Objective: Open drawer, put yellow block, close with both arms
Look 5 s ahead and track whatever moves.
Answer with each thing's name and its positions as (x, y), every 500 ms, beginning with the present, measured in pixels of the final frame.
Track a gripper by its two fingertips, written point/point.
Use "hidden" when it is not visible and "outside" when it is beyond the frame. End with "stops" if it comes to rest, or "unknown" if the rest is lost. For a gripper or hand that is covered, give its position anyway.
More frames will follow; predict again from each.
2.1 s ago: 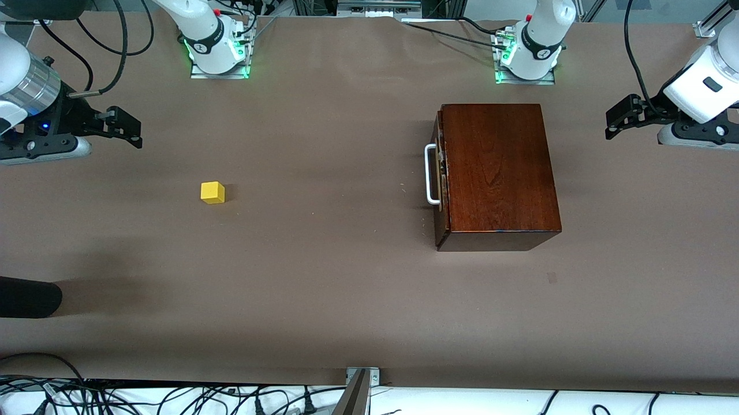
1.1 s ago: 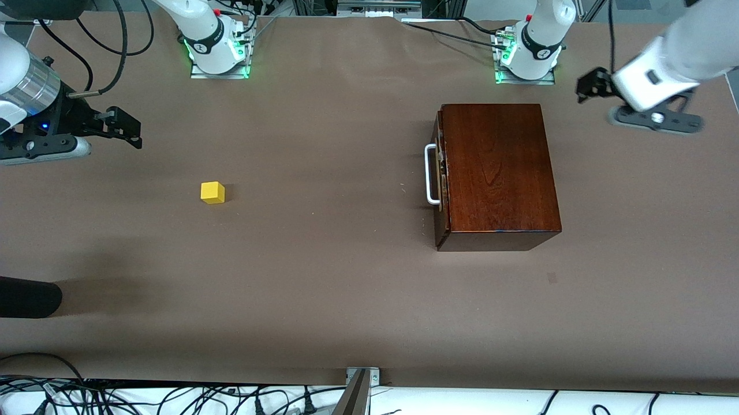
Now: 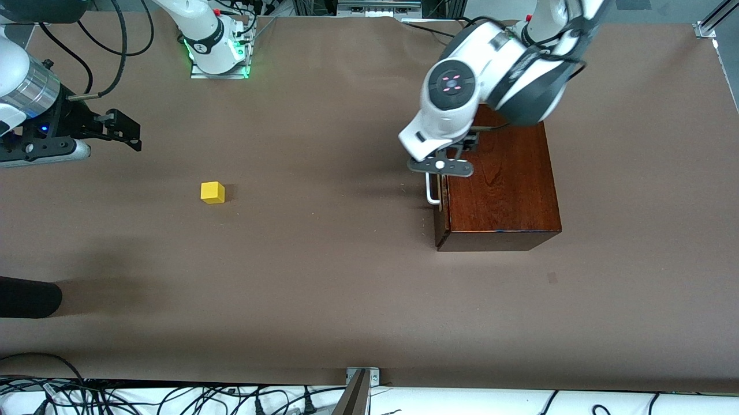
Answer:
wooden drawer with white handle: (464, 175) (464, 175) (459, 175) (454, 175) (446, 175) (428, 175) (420, 175) stops
robot's left gripper: (424, 142)/(461, 146) (409, 160)/(443, 160) (403, 167)/(435, 167) (396, 170)/(427, 170) (377, 170)/(409, 170) (354, 165)/(385, 167) (356, 162)/(390, 162) (459, 151)/(501, 136) (555, 161)/(600, 151) (623, 170)/(670, 171) (625, 134)/(674, 135)
robot's right gripper: (91, 152)/(138, 147) (90, 155)/(137, 150) (90, 155)/(137, 150) (91, 155)/(137, 150) (91, 156)/(138, 151) (90, 159)/(136, 155) (91, 173)/(137, 169) (107, 180)/(151, 175) (156, 208)/(194, 202) (178, 204)/(212, 201) (192, 197)/(223, 195)

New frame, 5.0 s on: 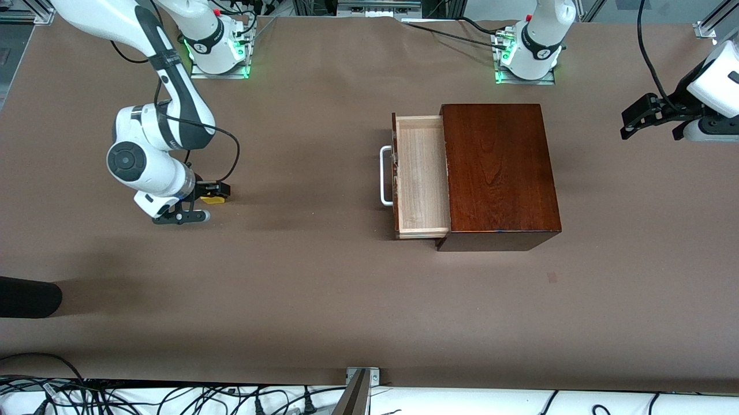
yellow block: (212, 193) (212, 193) (212, 193) (212, 193) (214, 193) (210, 195) (242, 188) (304, 172) (365, 155) (401, 148) (412, 148)
robot's right gripper: (192, 197)/(224, 195) (199, 193)/(228, 192) (198, 194)/(228, 192) (196, 195)/(226, 193) (204, 194)/(224, 193) (198, 200)/(216, 198) (205, 197)/(226, 193) (275, 187)/(295, 176) (362, 164)/(376, 148) (408, 144)/(413, 127) (416, 152)/(417, 136)

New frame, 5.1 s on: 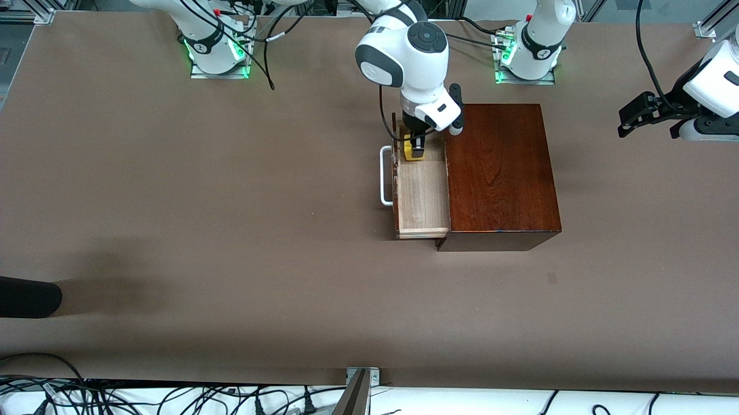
robot's left gripper: (622, 131)/(672, 132) (622, 131)/(672, 132) (622, 131)/(671, 132) (621, 131)/(671, 132) (620, 131)/(669, 132) (620, 131)/(669, 132) (620, 131)/(669, 132) (620, 131)/(669, 132) (618, 130)/(668, 132) (589, 114)/(637, 120) (486, 89)/(519, 115)
robot's right gripper: (416, 155)/(416, 138) (412, 163)/(410, 147) (412, 164)/(410, 148) (416, 173)/(412, 145) (388, 193)/(394, 161) (281, 233)/(310, 197) (174, 216)/(216, 186) (129, 162)/(173, 147) (106, 163)/(150, 152) (101, 164)/(146, 153) (97, 161)/(142, 151)

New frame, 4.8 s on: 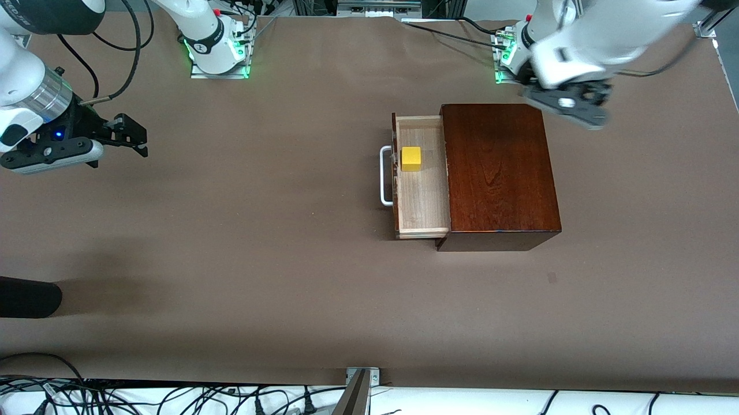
wooden drawer with white handle: (419, 175) (419, 175) (419, 175) (421, 175) (429, 175) (458, 175) (464, 175) stops
robot's left gripper: (525, 91)/(567, 109) (432, 94)/(451, 129) (390, 138)/(391, 174) (374, 160)/(370, 191) (389, 162)/(387, 193) (419, 160)/(418, 192) (427, 158)/(426, 190) (420, 145)/(427, 179) (508, 150)/(536, 184) (591, 146)/(640, 163) (626, 145)/(677, 148)

